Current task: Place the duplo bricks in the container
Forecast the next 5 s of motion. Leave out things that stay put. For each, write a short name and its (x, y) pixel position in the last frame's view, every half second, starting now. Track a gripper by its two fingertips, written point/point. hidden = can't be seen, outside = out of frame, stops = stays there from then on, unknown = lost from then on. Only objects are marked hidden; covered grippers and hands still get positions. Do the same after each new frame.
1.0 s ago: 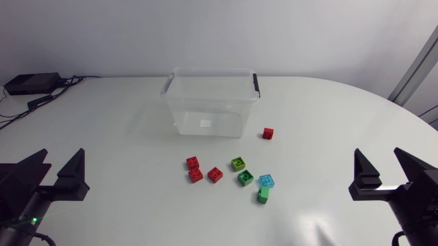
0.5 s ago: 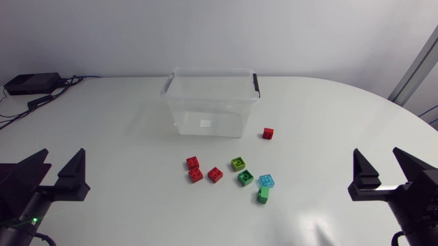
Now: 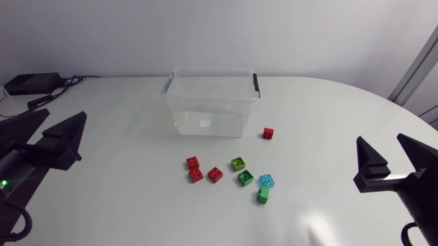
red duplo brick: (196, 176) (196, 176) (196, 176) (196, 176) hidden hidden hidden hidden (203, 119) stops
red duplo brick: (268, 133) (268, 133) (268, 133) (268, 133) (268, 133) (267, 124) (264, 100) (261, 76) (244, 72) (231, 98) (224, 128)
robot's left gripper: (54, 116)/(93, 120) (133, 143)/(158, 159) (175, 174)/(188, 193) (188, 174)/(197, 191) (196, 185)/(198, 193) (185, 129)/(189, 138) (190, 74)/(197, 80) (177, 68)/(196, 78) (166, 119)/(184, 139) (180, 156)/(193, 177) (196, 155)/(203, 167)
robot's right gripper: (355, 139)/(398, 137) (343, 110)/(381, 108) (319, 138)/(344, 142) (297, 140)/(319, 134) (274, 142)/(290, 132) (261, 142)/(274, 133) (274, 143)/(278, 140) (278, 106)/(282, 102) (238, 75)/(243, 72) (222, 84)/(235, 77) (253, 141)/(273, 123)

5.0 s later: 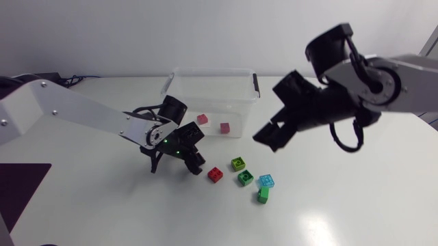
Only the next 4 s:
red duplo brick: (203, 119) (203, 119) (203, 119) (197, 120) (189, 123) (187, 124) hidden hidden hidden
translucent blue duplo brick: (266, 181) (266, 181) hidden hidden (272, 102) hidden (231, 104) (227, 118) (227, 118)
robot's left gripper: (196, 155)/(203, 167) (194, 156)/(198, 163) (176, 57)/(185, 64) (192, 71)/(199, 77) (185, 76)/(206, 90) (194, 135)/(212, 157) (207, 159)/(221, 181) (206, 162)/(220, 183) (207, 167)/(219, 185)
robot's right gripper: (253, 141)/(273, 123) (268, 180)/(286, 164) (261, 183)/(279, 171) (264, 188)/(273, 182) (274, 124)/(282, 120) (244, 77)/(252, 74) (229, 93)/(247, 85) (259, 146)/(283, 132) (269, 188)/(292, 172)

